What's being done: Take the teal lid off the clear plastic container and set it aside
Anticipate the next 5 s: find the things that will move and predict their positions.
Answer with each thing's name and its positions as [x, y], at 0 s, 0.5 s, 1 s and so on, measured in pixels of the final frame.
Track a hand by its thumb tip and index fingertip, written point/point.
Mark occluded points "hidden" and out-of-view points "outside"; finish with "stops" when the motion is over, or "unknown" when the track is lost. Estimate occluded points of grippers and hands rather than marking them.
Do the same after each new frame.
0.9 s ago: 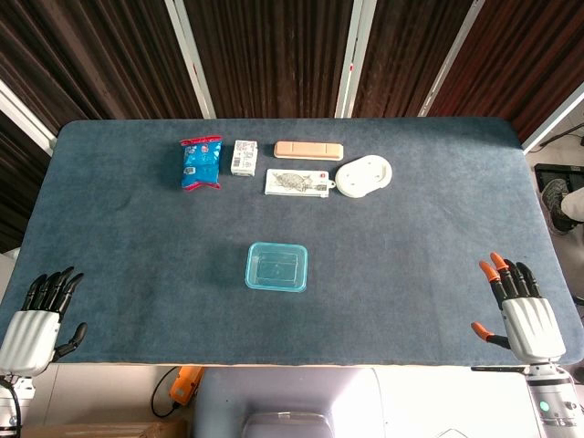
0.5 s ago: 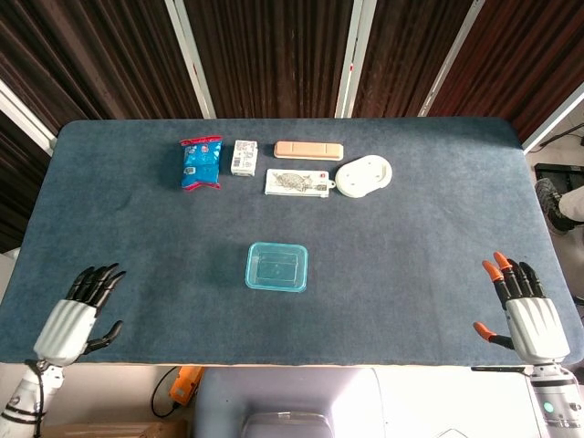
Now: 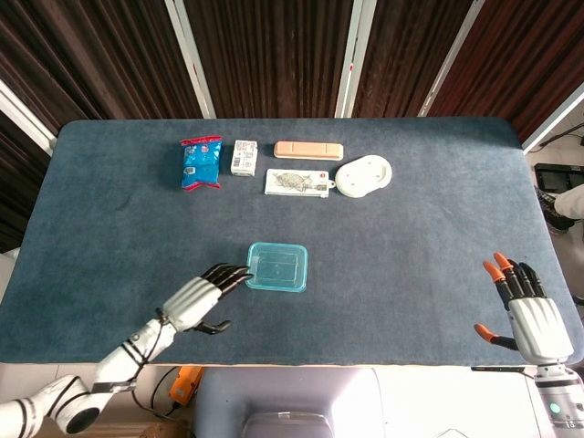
teal lid: [276, 266] [276, 266] [277, 266] [279, 265] [281, 268] [288, 284] [288, 290] stops
clear plastic container: [276, 267] [276, 267] [277, 267] [279, 266] [281, 269] [288, 285] [288, 291] stops
left robot hand: [230, 322]/[253, 276] [258, 296]/[278, 250] [262, 291]/[281, 245] [265, 288]/[284, 244] [264, 291]/[285, 247] [270, 306]/[293, 262] [270, 312]/[293, 267] [272, 315]/[294, 269] stops
right robot hand: [475, 325]/[485, 262] [477, 328]/[486, 264] [479, 328]/[489, 264] [480, 328]/[490, 265] [456, 328]/[457, 267] [383, 322]/[361, 272] [342, 330]/[321, 298] [321, 329]/[308, 308] [315, 324]/[305, 307] [312, 322]/[303, 306] [310, 322]/[302, 305]

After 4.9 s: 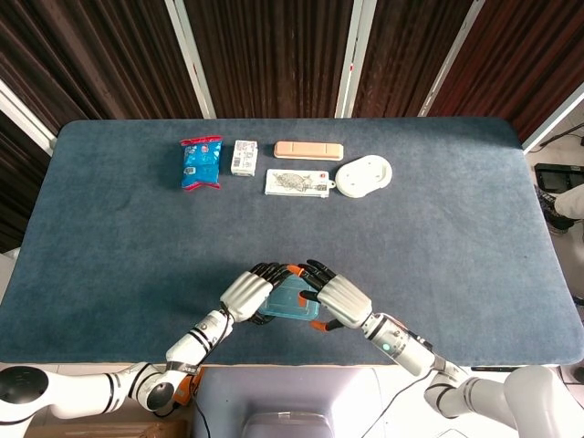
teal lid: [289, 294] [290, 294] [291, 293] [292, 293] [292, 294] [292, 296] [291, 296] [290, 293] [314, 272] [346, 273] [366, 281]
clear plastic container: [289, 295] [289, 295] [289, 296] [289, 298] [289, 299] [288, 300] [288, 302] [288, 309] [285, 315] stops
left robot hand: [274, 317]/[292, 272] [275, 316]/[294, 271] [275, 316]/[296, 272] [275, 318]/[297, 273] [275, 319]/[296, 274] [273, 321]/[295, 276] [271, 318]/[292, 274] [260, 311]/[280, 266] [229, 296]/[245, 249] [193, 296]/[203, 247] [164, 299]/[170, 249]
right robot hand: [310, 322]/[302, 305] [310, 321]/[303, 304] [313, 317]/[302, 299] [310, 313]/[301, 298] [303, 311]/[300, 303] [299, 311]/[297, 307] [299, 310]/[298, 307] [300, 308]/[298, 300] [322, 280]/[322, 273] [350, 278]/[344, 269] [371, 292]/[351, 264]

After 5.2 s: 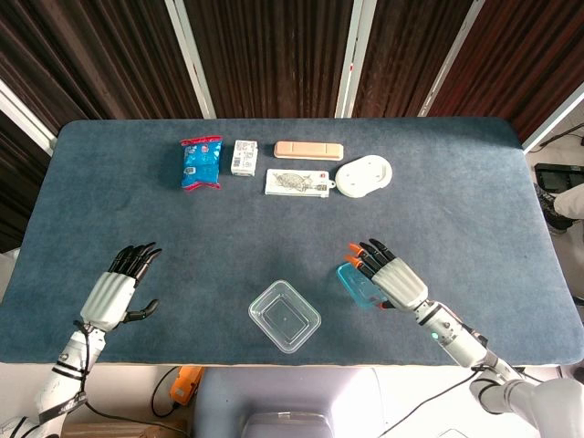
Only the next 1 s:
left robot hand: [157, 300]/[162, 250] [123, 317]/[129, 264] [70, 326]/[60, 272]
right robot hand: [375, 302]/[346, 257] [402, 318]/[373, 270] [496, 330]/[506, 268]

